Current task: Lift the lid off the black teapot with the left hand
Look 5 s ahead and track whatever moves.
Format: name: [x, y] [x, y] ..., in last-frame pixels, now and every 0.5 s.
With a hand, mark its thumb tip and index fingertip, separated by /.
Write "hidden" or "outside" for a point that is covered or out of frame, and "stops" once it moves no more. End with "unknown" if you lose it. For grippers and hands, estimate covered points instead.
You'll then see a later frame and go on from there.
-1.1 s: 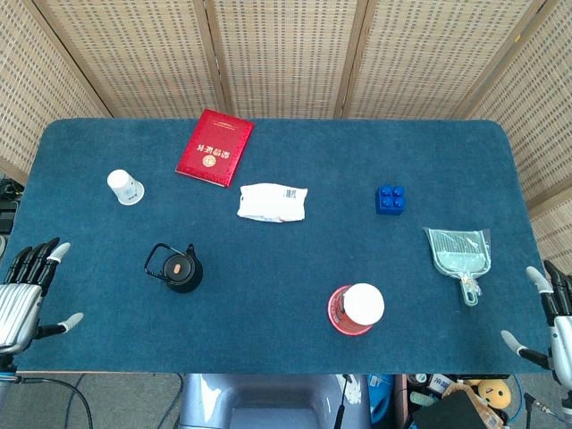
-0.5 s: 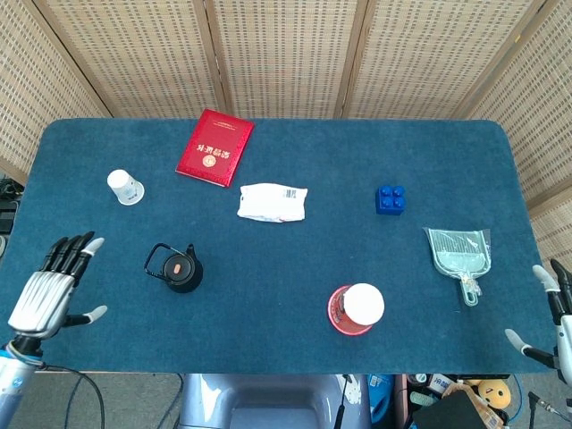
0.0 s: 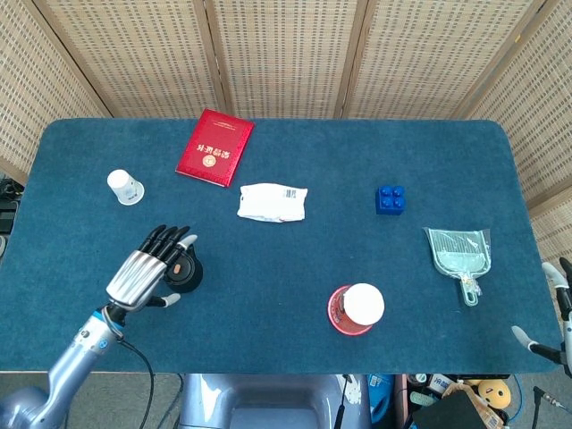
black teapot: [180, 270] [180, 270] [178, 267] [171, 255] [168, 248] stops
round black teapot lid: [178, 268] [178, 268] [175, 265] [167, 252] [164, 245] stops
left hand: [179, 296]/[196, 237] [192, 293]/[207, 236] [185, 287]/[195, 230] [164, 270]/[169, 213] [151, 261]/[155, 215] [153, 256]/[156, 229] [157, 250]/[158, 237] [158, 249]/[158, 241] [159, 248]/[160, 242] stops

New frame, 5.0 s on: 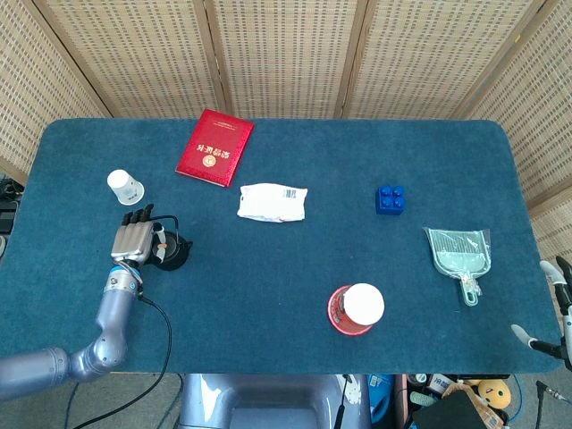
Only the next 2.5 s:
round black teapot lid: [164, 245] [165, 244] [165, 239] [204, 247] [216, 256] [217, 256]
left hand: [163, 248]/[164, 242] [163, 248]/[164, 242] [164, 241]/[164, 234] [201, 251]/[204, 243] [212, 259]/[216, 247] [189, 249]/[197, 195]

